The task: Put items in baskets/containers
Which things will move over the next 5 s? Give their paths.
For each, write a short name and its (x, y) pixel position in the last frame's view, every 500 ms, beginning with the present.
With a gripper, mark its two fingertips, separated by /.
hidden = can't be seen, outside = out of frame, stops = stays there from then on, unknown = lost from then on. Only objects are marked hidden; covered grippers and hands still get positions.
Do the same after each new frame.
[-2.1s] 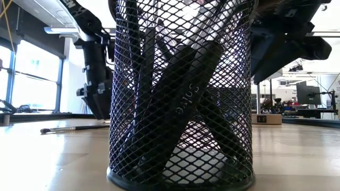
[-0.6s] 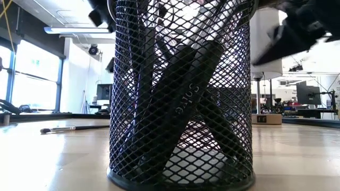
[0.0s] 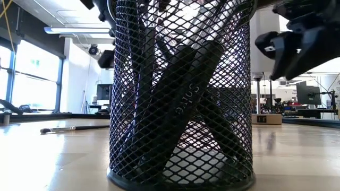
thin black makeup brush: (271, 141) (326, 142) (338, 140) hidden hidden (336, 143) (336, 141) (338, 144) (334, 137) (327, 124) hidden
robot's left gripper: (153, 67)/(153, 67) (123, 82)/(123, 82) (109, 87)/(109, 87) (110, 83)/(110, 83) (110, 83)/(110, 83) (109, 83)/(109, 83) (110, 83)/(110, 83) (110, 83)/(110, 83) (112, 83)/(112, 83) (109, 85)/(109, 85) (76, 88)/(76, 88)
robot's right gripper: (286, 79)/(275, 79) outside/(316, 113) outside outside outside (329, 111)/(329, 111) (320, 102)/(311, 102) outside/(333, 147) outside (308, 78)/(308, 78) outside

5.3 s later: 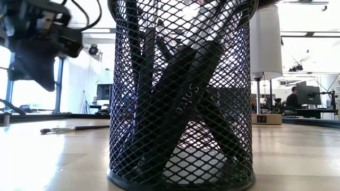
thin black makeup brush: hidden hidden (171, 16) (180, 65) (186, 75) stops
robot's left gripper: (52, 89)/(52, 89) (25, 90)/(25, 90) (13, 88)/(13, 88) (10, 87)/(10, 87) (33, 91)/(33, 85) (79, 73)/(81, 62) (56, 111)/(62, 108) (41, 131)/(48, 131) (44, 132)/(45, 132) (148, 55)/(148, 55) (190, 34)/(190, 34)
robot's right gripper: outside outside outside outside outside (257, 10)/(259, 18) (298, 63)/(299, 63) (321, 95)/(321, 95) (307, 80)/(306, 81) (262, 36)/(261, 37) (224, 24)/(221, 18)

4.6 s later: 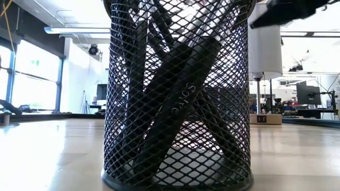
slim black brush with silver ferrule: hidden hidden hidden hidden hidden (279, 65) hidden hidden (149, 66) stops
thin black makeup brush: (187, 74) (187, 74) (187, 74) (187, 74) (187, 74) (187, 74) (187, 74) (188, 78) (190, 83) stops
robot's left gripper: (163, 46)/(163, 46) (191, 30)/(191, 30) (194, 27)/(194, 27) (199, 21)/(199, 21) (198, 35)/(202, 26) (147, 76)/(149, 73) (88, 75)/(88, 75) (66, 43)/(66, 43) (58, 43)/(58, 43) (74, 49)/(73, 49) (103, 55)/(103, 55)
robot's right gripper: (254, 26)/(253, 27) (219, 28)/(215, 22) (216, 41)/(212, 37) (214, 50)/(211, 46) (228, 65)/(227, 64) (267, 30)/(267, 31) outside outside outside outside (234, 34)/(234, 34)

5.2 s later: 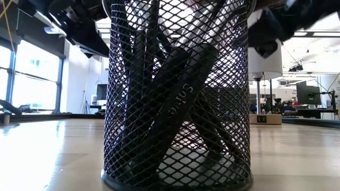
robot's left gripper: (112, 55)/(112, 55) (115, 55)/(115, 55) (115, 55)/(115, 55) (115, 56)/(115, 56) (115, 56)/(115, 56) (114, 55)/(114, 55) (112, 42)/(112, 42) (91, 38)/(91, 38) (70, 20)/(70, 20) (72, 30)/(72, 30) (73, 40)/(73, 40)
robot's right gripper: (234, 43)/(234, 43) (250, 52)/(250, 52) (258, 50)/(258, 50) (274, 41)/(274, 41) (280, 53)/(280, 53) (281, 64)/(281, 64) stops

